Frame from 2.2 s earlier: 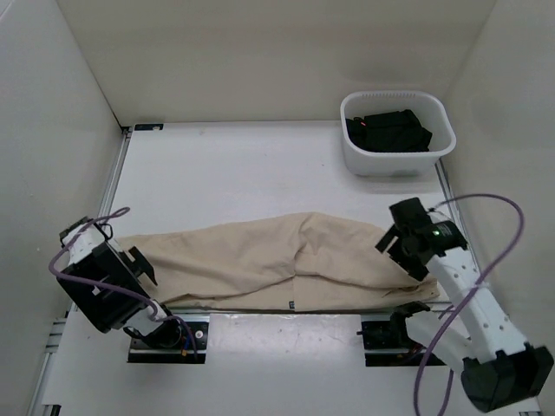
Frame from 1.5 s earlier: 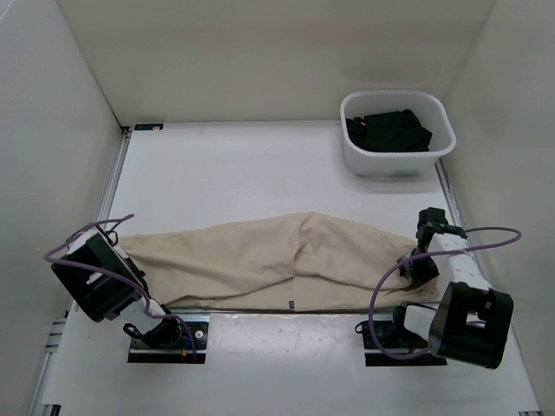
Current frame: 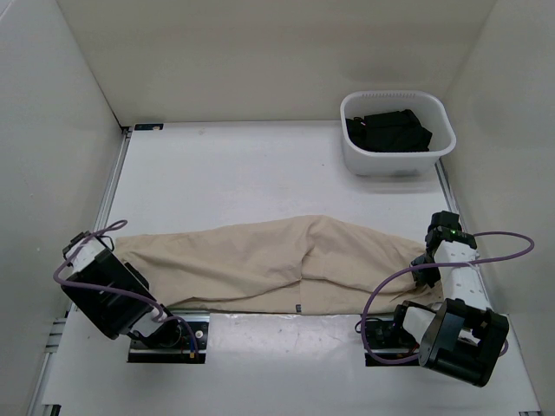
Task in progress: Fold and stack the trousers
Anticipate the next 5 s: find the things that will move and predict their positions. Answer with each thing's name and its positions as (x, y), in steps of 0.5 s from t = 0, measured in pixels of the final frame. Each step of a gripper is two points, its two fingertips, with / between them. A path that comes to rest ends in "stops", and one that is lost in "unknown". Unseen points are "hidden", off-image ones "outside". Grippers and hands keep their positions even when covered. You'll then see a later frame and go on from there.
beige trousers: (279, 268) (279, 268) (278, 269) (278, 270) (280, 270) (276, 265) (279, 232) (281, 232) stops
robot's left gripper: (129, 316)/(147, 300) (137, 308)/(137, 308) (97, 282)/(97, 282) (94, 304)/(112, 289) (116, 276)/(135, 266) (129, 276)/(146, 270) (133, 250)/(152, 245) stops
robot's right gripper: (419, 284)/(419, 284) (419, 283)/(419, 283) (419, 284)/(419, 284) (417, 275)/(434, 296) (402, 245)/(412, 251) (398, 271)/(398, 271) (398, 216)/(401, 218) (411, 231)/(430, 254) (412, 239)/(418, 245) (430, 236)/(430, 236) (413, 260)/(429, 286)

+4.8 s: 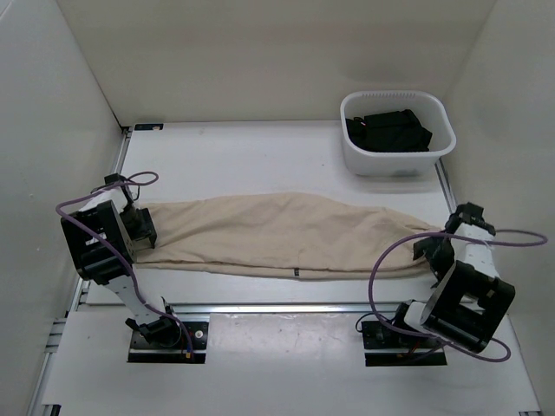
beige trousers: (284, 237) (282, 234) (275, 236) (252, 238) (241, 239) (241, 239) (240, 238) (278, 239) (312, 241) (258, 238) (243, 237)
robot's left gripper: (133, 254)/(152, 247) (133, 255)/(153, 248) (139, 259)/(158, 252) (142, 260)/(161, 254) (141, 260)/(161, 254) (141, 260)/(161, 253) (139, 258)/(160, 252) (135, 234)/(157, 226) (136, 229)/(159, 221) (162, 241)/(184, 234) (182, 250)/(198, 245)
robot's right gripper: (417, 260)/(433, 285) (419, 258)/(423, 268) (432, 261)/(432, 261) (301, 194)/(301, 194) (241, 235)/(247, 231) (247, 235)/(271, 223) (315, 236)/(341, 246) (339, 251)/(339, 251) (380, 213)/(380, 213) (244, 211)/(244, 211) (228, 216)/(228, 216)

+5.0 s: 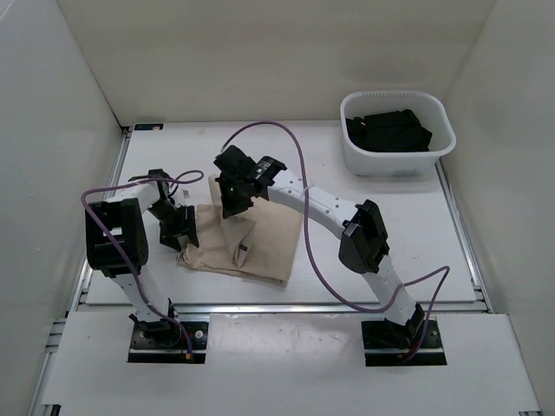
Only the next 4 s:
beige trousers: (243, 237) (229, 237) (227, 235) (234, 233) (252, 228) (257, 228) (258, 225) stops
robot's left gripper: (182, 250)/(198, 245) (147, 240)/(168, 231) (162, 228)/(184, 220) (181, 254)/(188, 252) (187, 242)/(206, 234) (206, 190)/(219, 186) (216, 188)/(216, 188) (201, 184)/(216, 180) (113, 171)/(144, 165)
robot's right gripper: (225, 216)/(225, 216) (188, 240)/(202, 232) (265, 243)/(289, 247) (269, 263)/(269, 263) (294, 239)/(313, 244) (305, 200)/(321, 210) (311, 196)/(311, 196) (311, 187)/(328, 198) (345, 202)/(372, 211)

